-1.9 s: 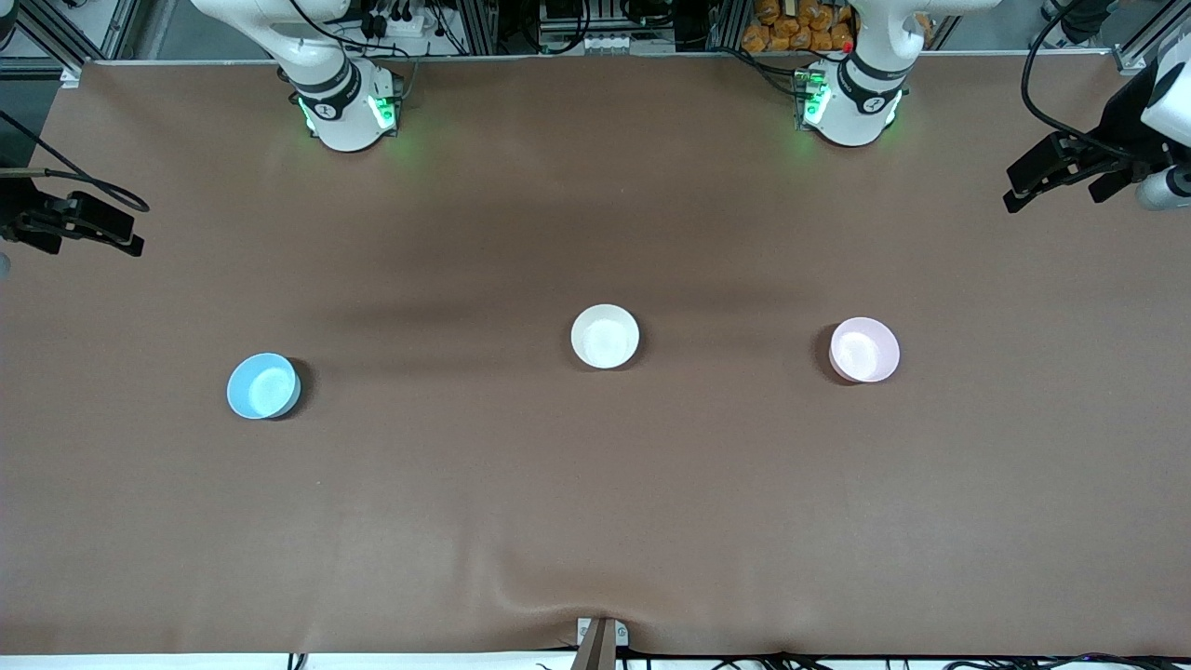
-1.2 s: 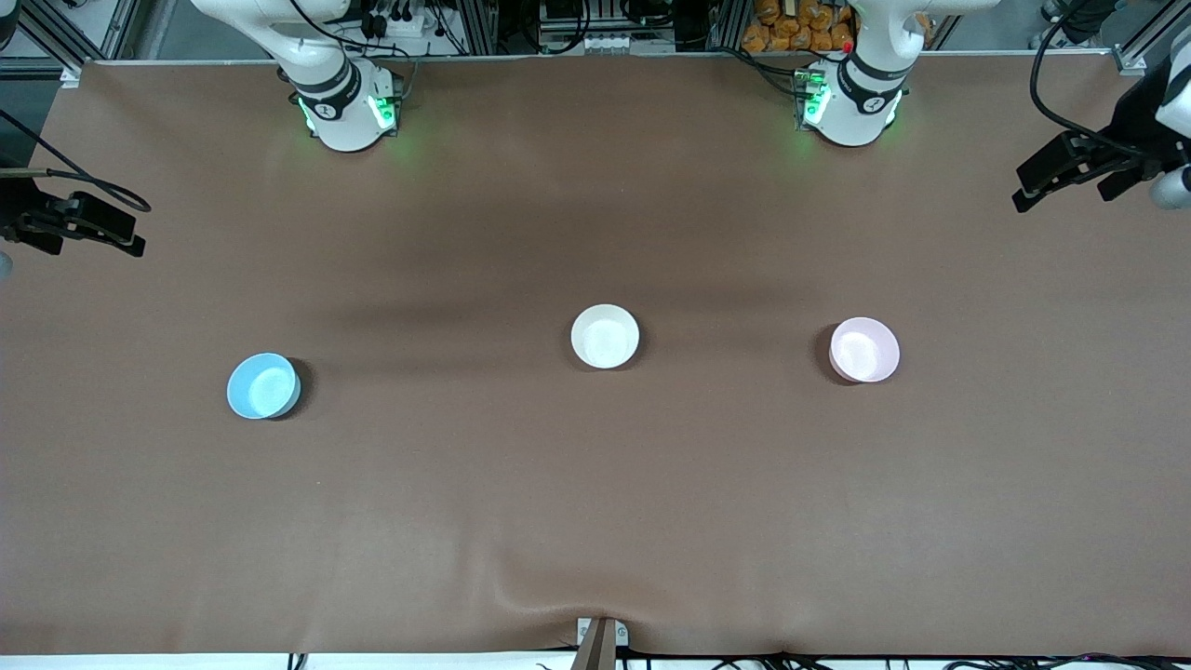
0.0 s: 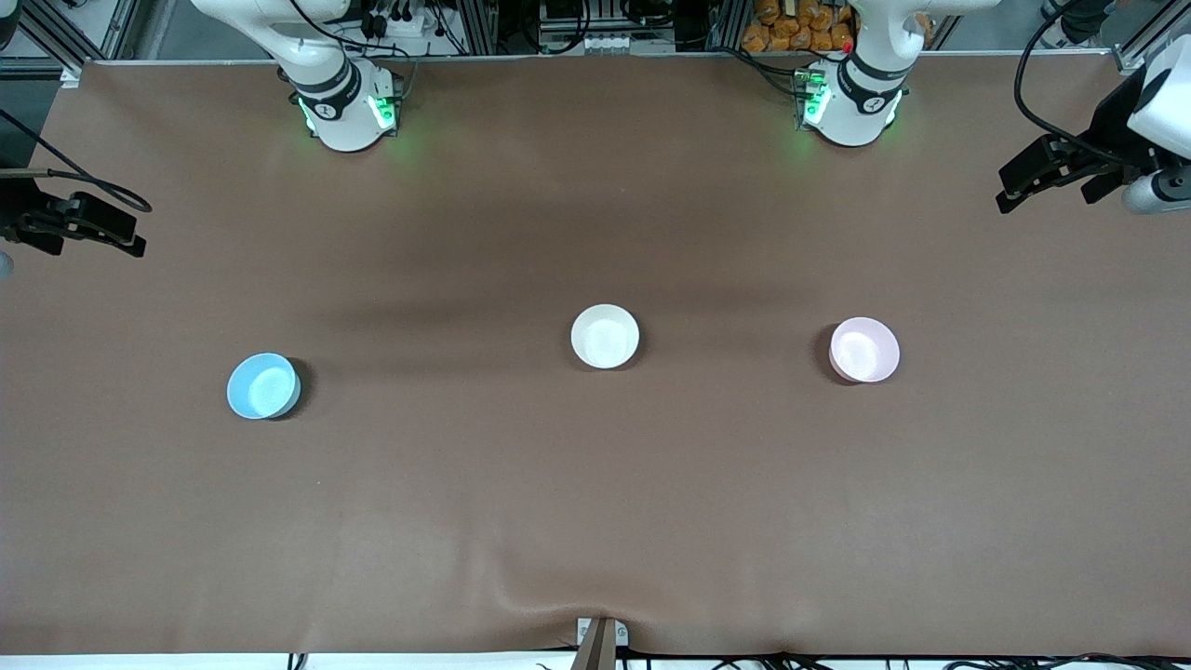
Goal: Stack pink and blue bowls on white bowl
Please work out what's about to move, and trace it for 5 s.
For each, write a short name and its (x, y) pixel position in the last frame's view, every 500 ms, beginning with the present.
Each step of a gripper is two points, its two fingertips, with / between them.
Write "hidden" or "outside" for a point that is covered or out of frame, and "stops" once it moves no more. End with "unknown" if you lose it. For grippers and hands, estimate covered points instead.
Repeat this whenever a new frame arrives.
pink bowl: (863, 350) (863, 350) (863, 350) (863, 350) (863, 350) (863, 350) (863, 350) (863, 350) (858, 351) (853, 351) (831, 353)
robot's left gripper: (1003, 207)/(1081, 197) (1001, 211)/(1079, 201) (995, 226)/(1071, 216) (982, 249)/(1056, 239) (961, 308)/(1026, 296) (949, 347)/(1004, 335) (931, 367)/(982, 357) (905, 351)/(953, 344) (885, 346)/(918, 342) (885, 348)/(889, 348) (862, 360)/(864, 360)
robot's right gripper: (65, 248)/(140, 249) (65, 248)/(140, 249) (65, 248)/(140, 249) (65, 248)/(141, 249) (65, 248)/(141, 249) (65, 248)/(141, 250) (68, 250)/(143, 252) (70, 253)/(145, 254) (73, 255)/(147, 256) (91, 267)/(164, 268) (96, 277)/(170, 278)

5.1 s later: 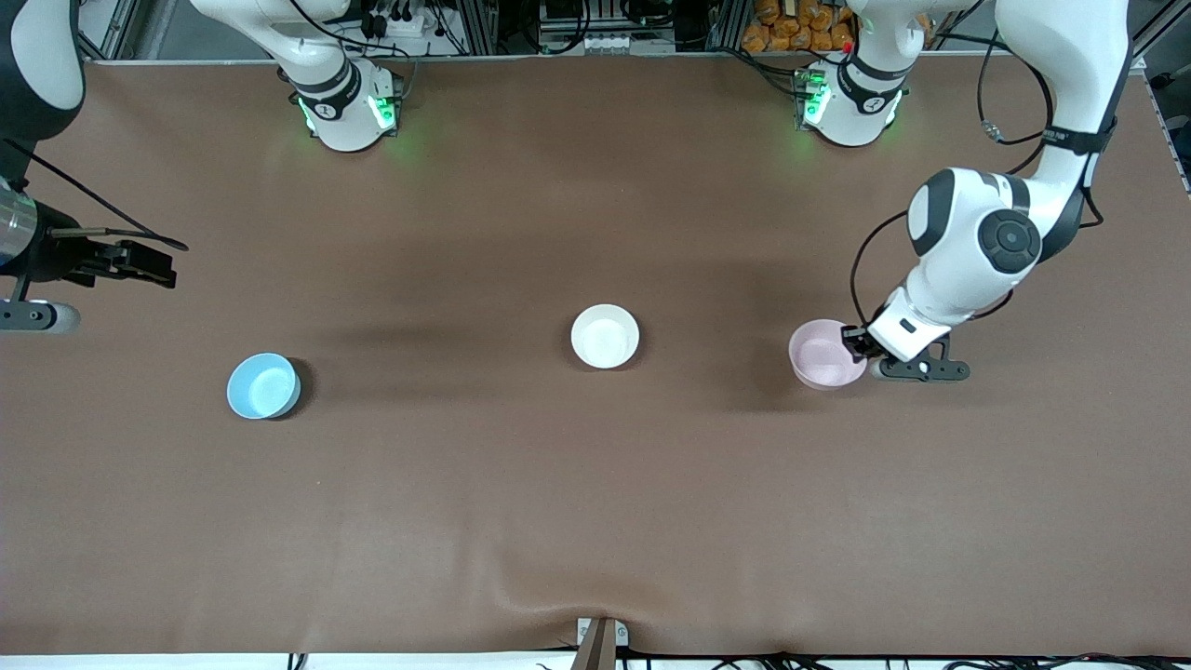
pink bowl: (826, 354) (772, 341) (728, 332) (656, 315) (594, 312) (587, 321) (606, 322) (605, 323) (604, 328) stops
robot's left gripper: (857, 359)/(859, 359) (802, 344)/(804, 344) (758, 336)/(760, 336) (690, 316)/(692, 316) (623, 312)/(625, 312) (622, 325)/(623, 325) (636, 317)/(637, 316) (634, 317)/(636, 317) (629, 324)/(631, 324) (620, 336)/(647, 332) (731, 304)/(793, 292)
robot's right gripper: (96, 279)/(170, 280) (97, 288)/(170, 290) (93, 315)/(163, 319) (90, 332)/(156, 339) (101, 342)/(165, 349) (110, 356)/(170, 364) (135, 371)/(192, 379) (183, 376)/(233, 384) (203, 365)/(249, 373) (233, 368)/(243, 370) (228, 377)/(229, 377)

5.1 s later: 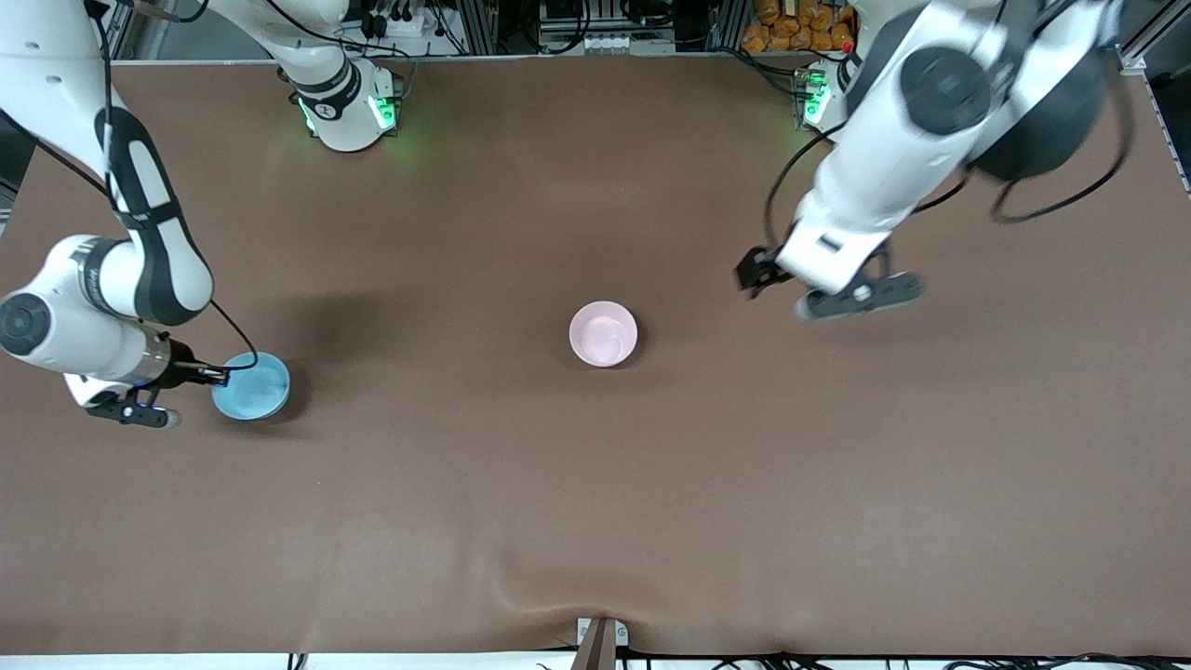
blue bowl: (251, 385) (269, 375) (366, 361) (493, 339) (587, 325) (599, 316) (606, 324) (603, 333) stops
robot's left gripper: (751, 293)/(815, 281) (879, 257)/(951, 242) (957, 248)/(1034, 236) (986, 237)/(1065, 227) (962, 225)/(1043, 219) (994, 227)/(1074, 220) (1017, 225)/(1098, 220) (1044, 224)/(1126, 221) (1042, 224)/(1124, 221) (1040, 227)/(1121, 224) (1022, 204)/(1100, 201)
robot's right gripper: (221, 379)/(223, 379) (238, 369)/(240, 370) (337, 358)/(339, 358) (462, 323)/(463, 324) (559, 313)/(560, 314) (571, 304)/(573, 305) (580, 310)/(581, 311) (568, 313)/(586, 322) (481, 335)/(529, 353) (314, 332)/(371, 340) (182, 290)/(245, 291)

